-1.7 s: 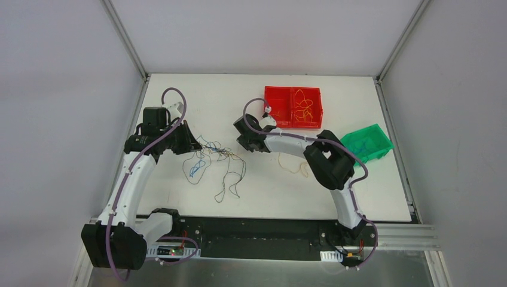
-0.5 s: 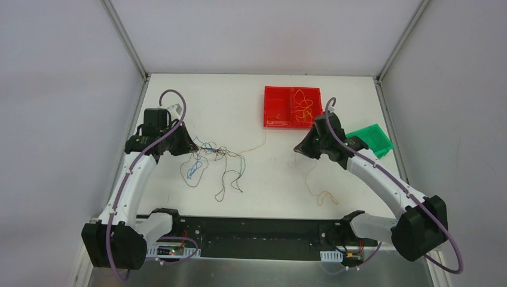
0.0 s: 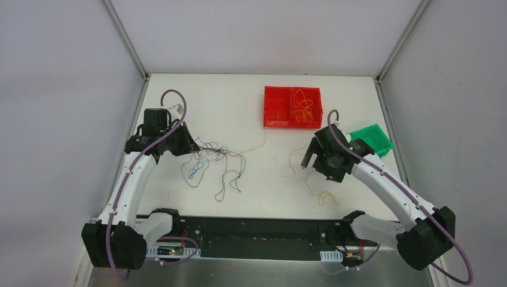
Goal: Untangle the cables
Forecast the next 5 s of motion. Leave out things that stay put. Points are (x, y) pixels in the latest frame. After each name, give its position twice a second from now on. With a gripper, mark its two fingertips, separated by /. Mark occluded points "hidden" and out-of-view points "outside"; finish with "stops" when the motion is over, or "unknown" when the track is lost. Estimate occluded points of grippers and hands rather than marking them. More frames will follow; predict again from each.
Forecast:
yellow cable: (309, 174) (309, 173) (309, 172) (307, 169) (301, 164) (298, 161) (296, 159) stops
blue cable: (202, 159) (202, 159) (203, 159) (203, 159) (203, 159) (203, 159) (203, 159) (203, 159) (202, 162) (201, 170) (201, 170)
robot's left gripper: (199, 148)/(200, 148) (200, 148)/(201, 148) (201, 148)/(201, 148) (201, 148)/(201, 148) (201, 148)/(201, 148) (201, 148)/(201, 148) (201, 148)/(201, 148) (201, 148)/(201, 148) (201, 149)/(202, 149) (203, 150)/(221, 146) (245, 146)/(265, 148)
robot's right gripper: (305, 167)/(327, 177) (315, 192)/(334, 207) (312, 184)/(328, 201) (309, 173)/(324, 190) (300, 165)/(318, 179) (289, 162)/(310, 171) (285, 160)/(305, 169) (286, 153)/(308, 160) (278, 158)/(288, 158) (297, 164)/(297, 164) (303, 168)/(323, 179)

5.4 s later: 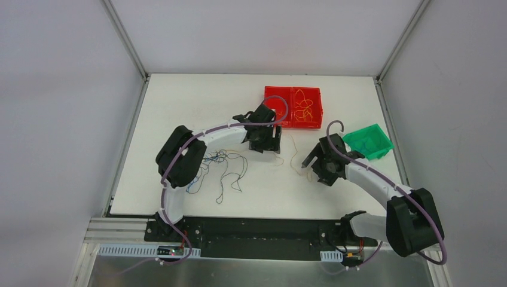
yellow cable: (294, 159) (295, 150) (297, 140) (303, 124) (309, 107) (302, 113) (299, 116) (298, 117) (299, 117) (303, 117) hidden
robot's left gripper: (265, 151)/(280, 152) (273, 142)/(279, 142) (277, 142)/(277, 142) (297, 112)/(297, 112) (307, 106)/(307, 106) (301, 110)/(305, 111) (291, 93)/(306, 97) (250, 107)/(268, 110) (209, 126)/(230, 128) (200, 134)/(223, 136) (190, 141)/(214, 140)
robot's right gripper: (303, 166)/(319, 179) (304, 167)/(309, 171) (305, 163)/(305, 163) (313, 123)/(313, 123) (315, 109)/(315, 109) (312, 105)/(312, 105) (303, 110)/(303, 110) (296, 118)/(296, 118) (304, 125)/(305, 125) (306, 116)/(312, 118) (307, 95)/(327, 102)

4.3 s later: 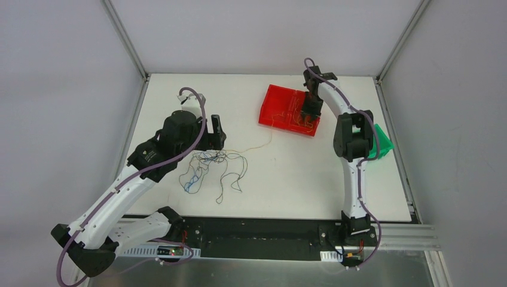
black cable: (228, 174) (228, 174) (228, 174) (228, 174) (228, 174) (230, 175) (238, 179) (238, 180) (238, 180) (239, 180) (242, 180)
robot's left gripper: (203, 133)/(225, 135) (195, 138)/(219, 139) (185, 152)/(209, 146) (191, 165)/(211, 157) (195, 162)/(209, 156) (197, 162)/(202, 160) (194, 158)/(194, 158) (196, 155)/(196, 155) (199, 154)/(199, 154) (201, 155)/(201, 154) (201, 156)/(212, 151)
robot's right gripper: (305, 121)/(310, 122) (307, 100)/(321, 105) (285, 120)/(308, 125) (242, 148)/(261, 149) (234, 164)/(250, 164) (252, 167)/(252, 167) (286, 174)/(286, 174) (300, 168)/(314, 170) (251, 170)/(268, 168) (252, 178)/(264, 177) (265, 183)/(265, 183)

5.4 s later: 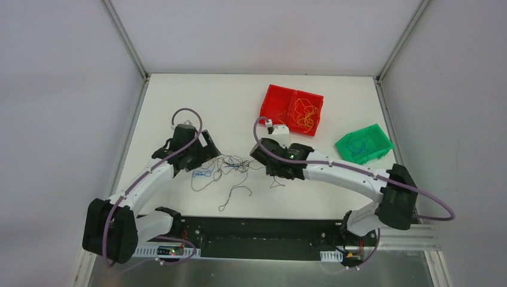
long yellow cable: (250, 151) (252, 151) (248, 149) (242, 145) (235, 145) (246, 150) (248, 151) (251, 151) (255, 151) (250, 148) (236, 145)
black cable: (249, 178) (253, 178) (266, 175) (283, 168) (297, 164) (287, 175) (277, 172) (281, 166) (285, 163) (302, 148) (301, 148)
black cable: (222, 168) (225, 169) (227, 167) (233, 163) (241, 162) (245, 172) (248, 175) (254, 175) (259, 174) (251, 167) (234, 162)
blue cable: (216, 169) (219, 171) (220, 171) (221, 167) (227, 164) (235, 173) (238, 174) (242, 175) (245, 175) (238, 169) (220, 166)
robot's left gripper: (201, 162)/(220, 153) (212, 162)/(218, 158) (206, 156)/(206, 156) (194, 148)/(194, 148) (176, 152)/(177, 152) (181, 150)/(188, 144) (218, 154)/(235, 152) (240, 151)/(256, 156) (247, 157)/(261, 164) (245, 170)/(245, 170) (198, 156)/(198, 156)
robot's right gripper: (274, 167)/(274, 167) (278, 163)/(278, 163) (305, 161)/(305, 161) (328, 161)/(328, 161) (352, 158)/(352, 158) (325, 164)/(325, 164) (293, 154)/(293, 154) (291, 135)/(291, 135) (294, 130)/(294, 130) (317, 118)/(317, 118) (384, 122)/(384, 122)

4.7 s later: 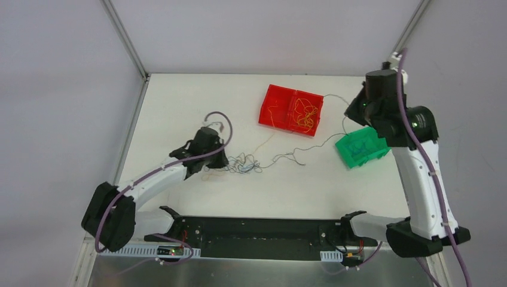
long yellow cable: (245, 147) (231, 144) (224, 142) (223, 145) (222, 149) stops
black cable: (311, 140) (295, 152) (282, 170) (278, 180) (279, 179) (280, 179) (282, 177) (283, 175) (284, 162) (284, 146) (282, 137)
black cable: (244, 163) (228, 162) (223, 160) stops
blue cable: (232, 165) (214, 166) (205, 166) stops
robot's left gripper: (227, 161)/(227, 161) (199, 157)/(199, 157) (200, 152)/(201, 152) (198, 152)/(210, 147) (202, 150)/(215, 145) (202, 151)/(215, 146) (201, 151)/(214, 147) (201, 152)/(214, 148) (202, 151)/(215, 148) (203, 149)/(215, 146) (206, 150)/(219, 147)
robot's right gripper: (350, 109)/(350, 109) (359, 127)/(359, 127) (309, 155)/(309, 155) (291, 161)/(315, 161) (274, 169)/(297, 167) (274, 177)/(294, 173) (285, 179)/(289, 179) (290, 178)/(290, 178) (291, 157)/(291, 157) (292, 126)/(292, 126) (284, 124)/(284, 124)

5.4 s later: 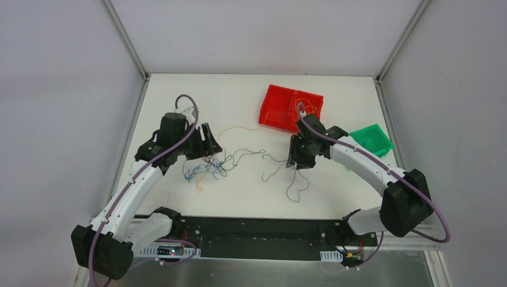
black cable: (287, 174) (287, 176) (285, 174) (281, 170) (278, 166) (281, 155) (285, 143) (281, 119) (279, 109) (277, 113) (278, 114)
robot's left gripper: (208, 151)/(221, 148) (212, 153)/(225, 151) (215, 155)/(228, 153) (221, 157)/(235, 156) (232, 157)/(244, 157) (253, 159)/(266, 161) (249, 149)/(262, 149) (238, 121)/(252, 118) (230, 128)/(244, 123) (226, 130)/(240, 126) (216, 137)/(231, 133)
robot's right gripper: (287, 166)/(297, 167) (285, 165)/(307, 169) (289, 178)/(308, 189) (285, 174)/(298, 180) (286, 173)/(289, 175) (289, 166)/(289, 166) (288, 141)/(288, 141) (279, 93)/(279, 93) (277, 82)/(277, 82) (271, 100)/(271, 100) (282, 102)/(282, 102)

